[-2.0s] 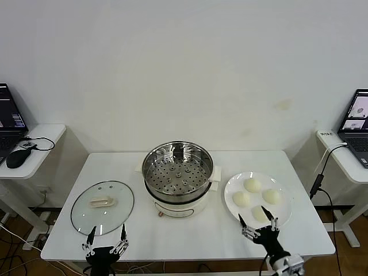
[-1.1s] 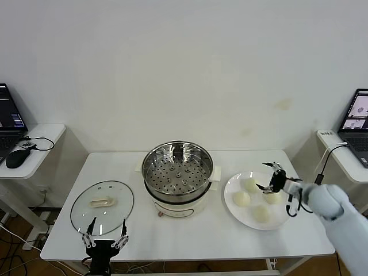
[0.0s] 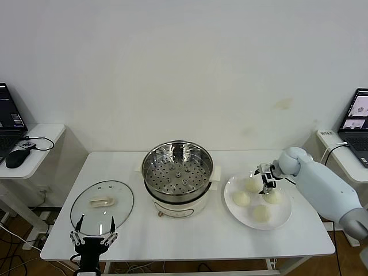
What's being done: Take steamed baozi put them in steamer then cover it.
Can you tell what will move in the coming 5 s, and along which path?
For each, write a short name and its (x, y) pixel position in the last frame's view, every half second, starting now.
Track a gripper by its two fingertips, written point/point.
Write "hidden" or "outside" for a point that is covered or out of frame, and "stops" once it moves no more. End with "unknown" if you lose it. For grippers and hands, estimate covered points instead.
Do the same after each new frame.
white steamed baozi: (252, 185) (251, 184) (253, 181) (235, 148) (196, 144) (180, 154) (178, 158) stops
robot's left gripper: (83, 216)/(112, 218) (82, 216)/(111, 217) (83, 215)/(112, 216) (82, 212)/(111, 213) (78, 210)/(107, 211) (77, 211)/(106, 211) (76, 210)/(105, 210) (74, 208)/(104, 208) (75, 206)/(105, 207) (77, 208)/(106, 209) (74, 210)/(103, 211)
robot's right gripper: (254, 176)/(257, 193) (252, 179)/(255, 191) (252, 168)/(255, 180) (223, 134)/(227, 147) (182, 142)/(189, 153) (173, 152)/(184, 161) (173, 152)/(185, 161) (178, 139)/(190, 156) (230, 147)/(237, 168) (255, 178)/(260, 199) (248, 190)/(252, 209)

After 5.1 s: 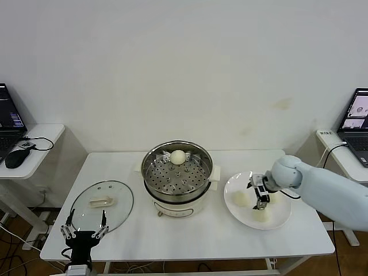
white steamed baozi: (241, 198) (241, 198) (241, 188) (239, 163) (193, 152) (164, 162) (158, 169) stops
robot's left gripper: (74, 210)/(103, 211) (73, 211)/(102, 211) (72, 210)/(102, 210) (74, 207)/(103, 208) (68, 207)/(98, 206) (66, 206)/(97, 205) (67, 206)/(97, 206) (67, 205)/(98, 204) (72, 205)/(102, 205) (74, 209)/(103, 209) (74, 210)/(104, 211)
robot's right gripper: (246, 190)/(250, 210) (243, 192)/(246, 207) (245, 183)/(248, 197) (232, 150)/(233, 165) (186, 148)/(187, 163) (161, 158)/(162, 172) (161, 161)/(162, 176) (176, 149)/(179, 169) (228, 154)/(234, 175) (256, 182)/(262, 203) (265, 200)/(271, 221)

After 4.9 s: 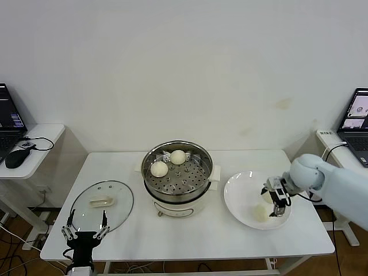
white steamed baozi: (262, 213) (262, 213) (262, 207) (263, 201) (230, 188) (197, 175) (175, 173) (171, 181) stops
robot's left gripper: (74, 211)/(104, 211) (74, 210)/(104, 211) (74, 211)/(103, 211) (72, 209)/(102, 210) (71, 207)/(101, 207) (65, 208)/(95, 207) (64, 207)/(94, 206) (65, 207)/(95, 206) (62, 205)/(93, 204) (67, 202)/(98, 203) (69, 206)/(99, 206)
robot's right gripper: (264, 198)/(271, 219) (263, 204)/(269, 225) (259, 205)/(263, 220) (259, 190)/(263, 205) (233, 146)/(237, 162) (185, 151)/(194, 166) (168, 171)/(180, 183) (163, 178)/(178, 189) (173, 156)/(188, 172) (226, 150)/(234, 170) (262, 174)/(267, 194)

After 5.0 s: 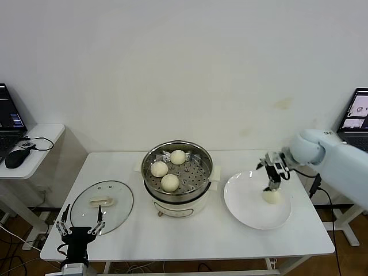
white steamed baozi: (271, 196) (271, 196) (271, 196) (271, 195) (274, 193) (267, 178) (240, 169) (209, 163) (191, 164) (193, 171) (193, 171)
robot's left gripper: (69, 206)/(99, 206) (68, 207)/(98, 207) (69, 207)/(98, 207) (69, 207)/(99, 208) (68, 207)/(98, 207) (68, 204)/(98, 205) (67, 202)/(98, 202) (63, 201)/(94, 201) (65, 201)/(95, 201) (65, 201)/(96, 201) (63, 198)/(94, 199)
robot's right gripper: (262, 174)/(267, 194) (270, 183)/(274, 203) (270, 184)/(273, 203) (272, 188)/(274, 203) (274, 188)/(276, 201) (268, 171)/(270, 185) (234, 142)/(236, 156) (196, 146)/(198, 160) (192, 159)/(194, 173) (194, 162)/(195, 177) (196, 148)/(197, 167)

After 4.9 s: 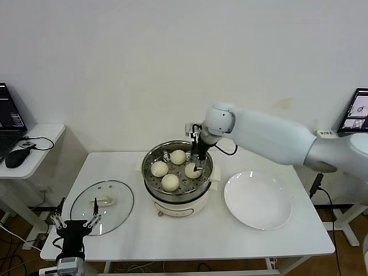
glass lid with cream handle: (102, 208) (102, 208) (102, 208) (102, 208) (102, 208) (102, 208) (102, 208) (102, 206) (102, 206) (99, 203) (88, 192)
robot's left gripper: (64, 199)/(95, 199) (65, 200)/(96, 200) (70, 203)/(99, 204) (75, 202)/(96, 212) (88, 200)/(97, 213) (91, 190)/(97, 204) (93, 184)/(98, 198) (93, 181)/(97, 194) (95, 184)/(98, 192) (96, 188)/(97, 189) (82, 176)/(83, 177)
robot's right gripper: (195, 151)/(196, 170) (201, 137)/(195, 157) (227, 131)/(209, 145) (283, 174)/(261, 177) (310, 203)/(285, 202) (317, 217)/(292, 215) (318, 223)/(293, 221) (314, 227)/(289, 225) (310, 227)/(286, 226) (309, 226)/(284, 225) (304, 224)/(280, 224)

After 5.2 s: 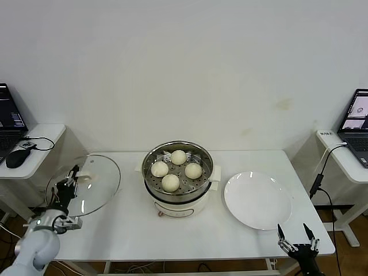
glass lid with cream handle: (83, 185) (105, 172) (138, 168) (162, 162) (168, 163) (175, 165) stops
robot's left gripper: (77, 166)/(78, 167) (98, 150)/(99, 152) (132, 146)/(133, 148) (157, 139)/(158, 141) (166, 142)/(166, 143) (171, 143)/(171, 145) (174, 146)/(174, 147) (170, 141)/(172, 149) (161, 144)/(167, 161) (136, 167)/(154, 184) (96, 196)/(123, 201)
robot's right gripper: (303, 225)/(278, 224) (294, 225)/(270, 226) (287, 227)/(263, 230) (282, 232)/(258, 235) (280, 233)/(256, 237) (278, 234)/(255, 238) (277, 234)/(254, 238) (275, 235)/(252, 239) (275, 236)/(252, 240) (275, 234)/(252, 239) (269, 228)/(246, 234)

